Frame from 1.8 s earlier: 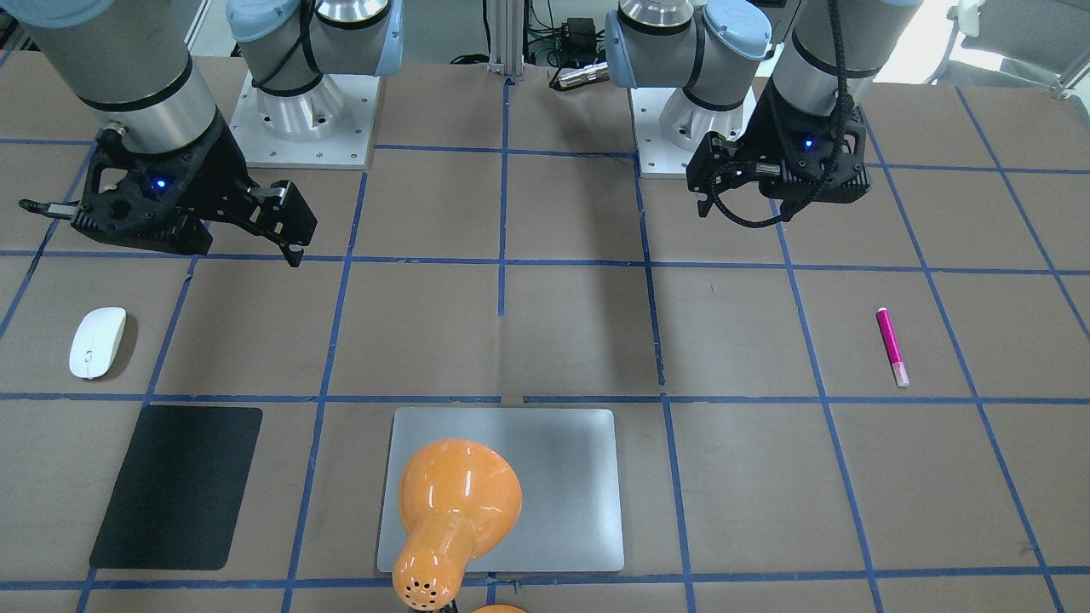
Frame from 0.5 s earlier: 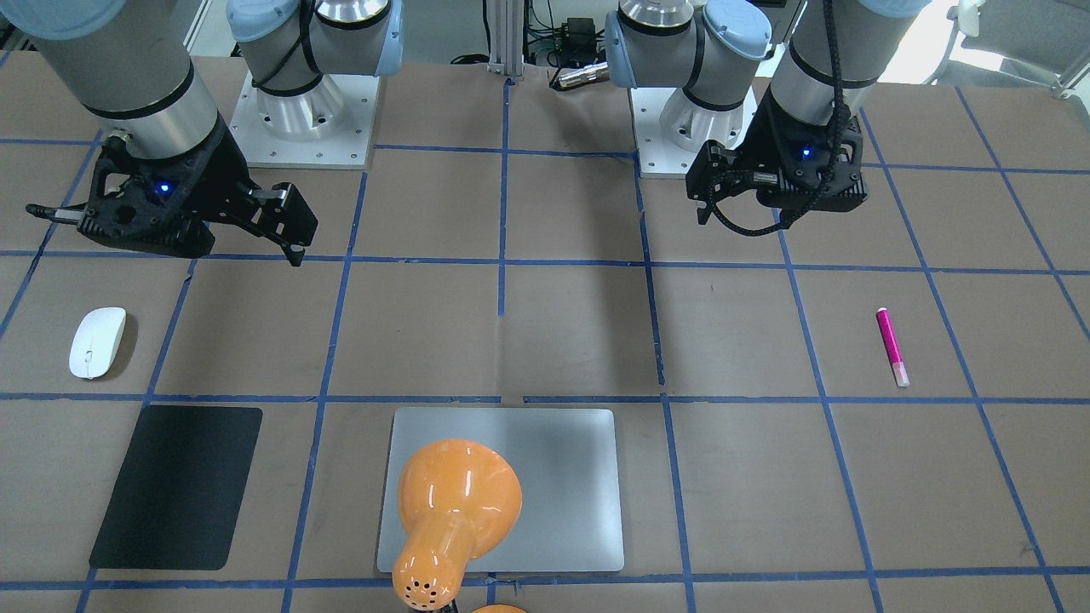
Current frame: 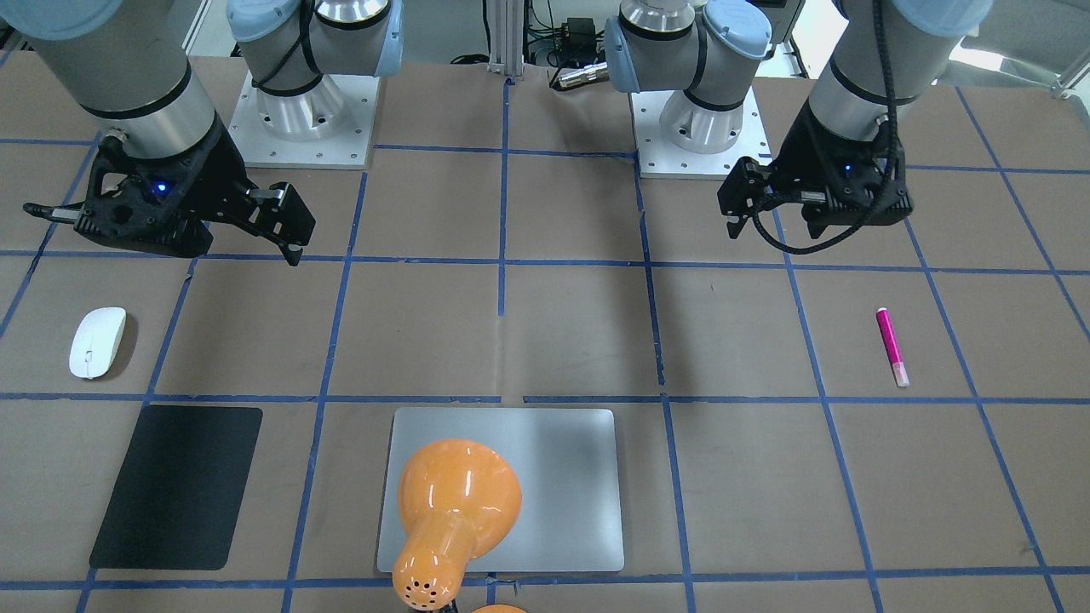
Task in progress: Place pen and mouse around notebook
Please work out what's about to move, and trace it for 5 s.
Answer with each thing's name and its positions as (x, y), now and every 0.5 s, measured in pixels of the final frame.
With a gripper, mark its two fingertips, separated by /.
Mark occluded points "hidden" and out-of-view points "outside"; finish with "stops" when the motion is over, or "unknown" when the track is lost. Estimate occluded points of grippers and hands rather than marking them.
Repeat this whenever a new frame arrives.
white computer mouse: (97, 342) (97, 342) (97, 342) (97, 342) (97, 342) (97, 342) (97, 342) (96, 342) (106, 373) (130, 439) (150, 485)
pink pen: (892, 346) (892, 346) (892, 346) (892, 346) (892, 346) (892, 346) (892, 346) (892, 346) (901, 351) (920, 363) (905, 374)
robot's left gripper: (807, 234)/(734, 234) (864, 258)/(796, 262) (918, 283)/(856, 289) (939, 315)/(880, 316) (930, 334)/(875, 330) (919, 349)/(868, 344) (911, 353)/(869, 349) (904, 351)/(877, 349) (897, 348)/(888, 348) (926, 354)/(916, 354) (915, 379)/(905, 382)
robot's right gripper: (295, 260)/(213, 249) (280, 263)/(199, 251) (232, 288)/(154, 272) (145, 323)/(71, 308) (112, 341)/(47, 330) (126, 337)/(64, 332) (128, 341)/(67, 337) (124, 346)/(74, 345) (115, 352)/(73, 351) (125, 413)/(78, 411) (186, 502)/(139, 500)

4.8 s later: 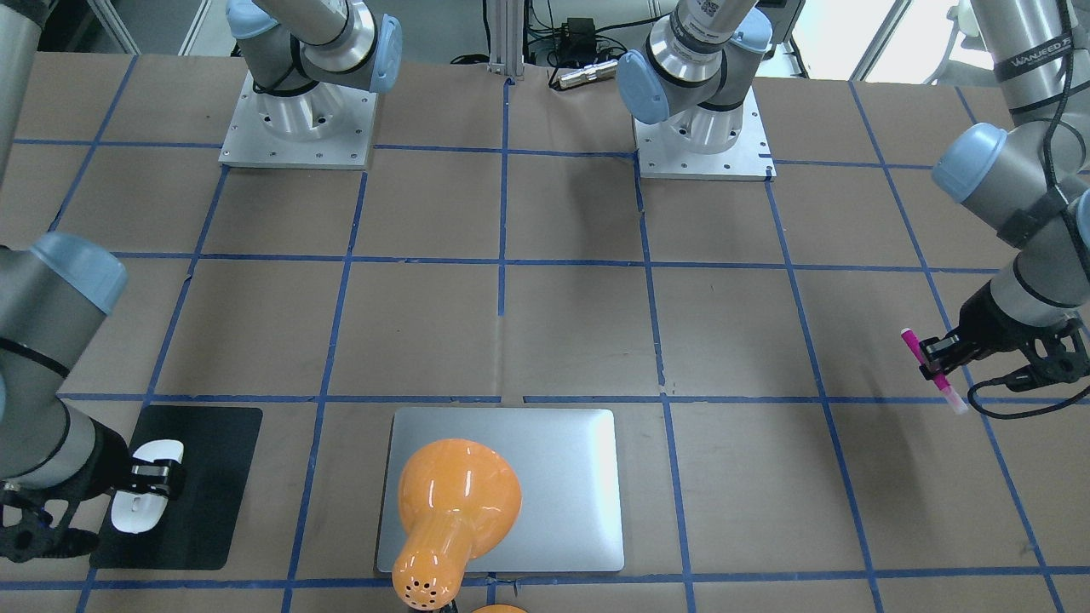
white computer mouse: (146, 485) (158, 485) (170, 485) stops
pink pen: (933, 371) (841, 380) (748, 389) (662, 372) (577, 352) (550, 346) (525, 341) (501, 335) (499, 339) (499, 343) (499, 347)
robot's left gripper: (933, 371)/(923, 374) (854, 389)/(845, 394) (750, 389)/(743, 396) (665, 376)/(659, 385) (581, 350)/(577, 359) (535, 334)/(532, 344) (516, 334)/(514, 343) (505, 333)/(503, 342) (504, 336)/(502, 345) (507, 327)/(501, 360) (547, 330)/(521, 379)
robot's right gripper: (173, 487)/(125, 485) (195, 505)/(149, 503) (199, 490)/(154, 488) (201, 485)/(156, 484) (204, 487)/(134, 484) (204, 480)/(131, 478) (245, 457)/(170, 454) (268, 406)/(187, 399) (274, 279)/(185, 271) (304, 256)/(214, 251) (304, 275)/(213, 270)

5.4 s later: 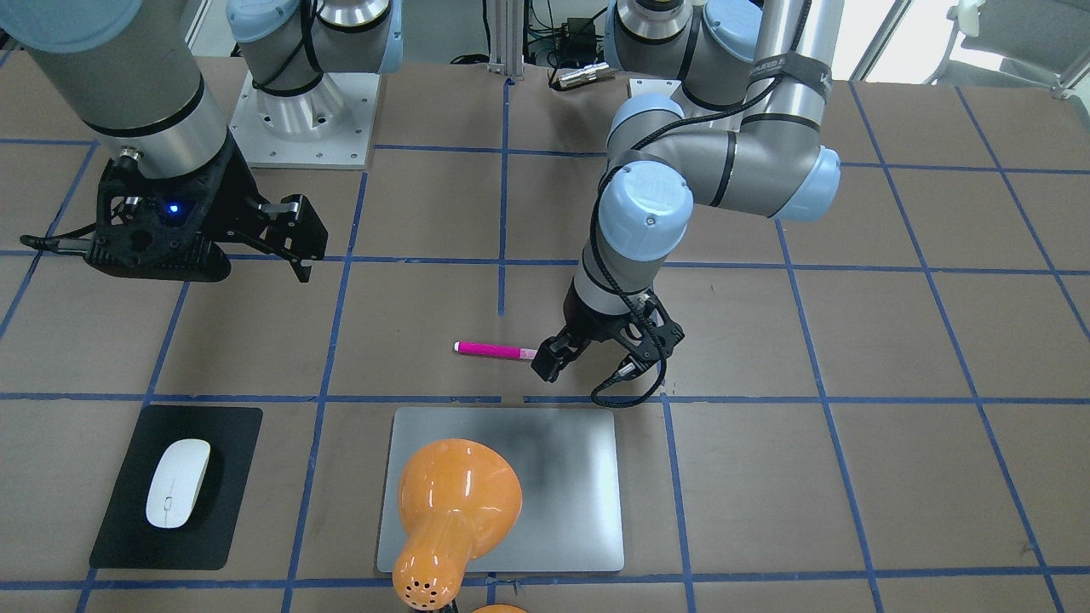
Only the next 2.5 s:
robot's left gripper: (591, 338)/(548, 376) (663, 343)/(601, 354) (774, 311)/(705, 314) (806, 249)/(732, 250) (812, 237)/(736, 238) (811, 235)/(736, 237)
robot's right gripper: (304, 276)/(214, 271) (296, 278)/(205, 273) (287, 271)/(196, 265) (298, 268)/(209, 264) (270, 272)/(174, 266) (294, 275)/(200, 274)

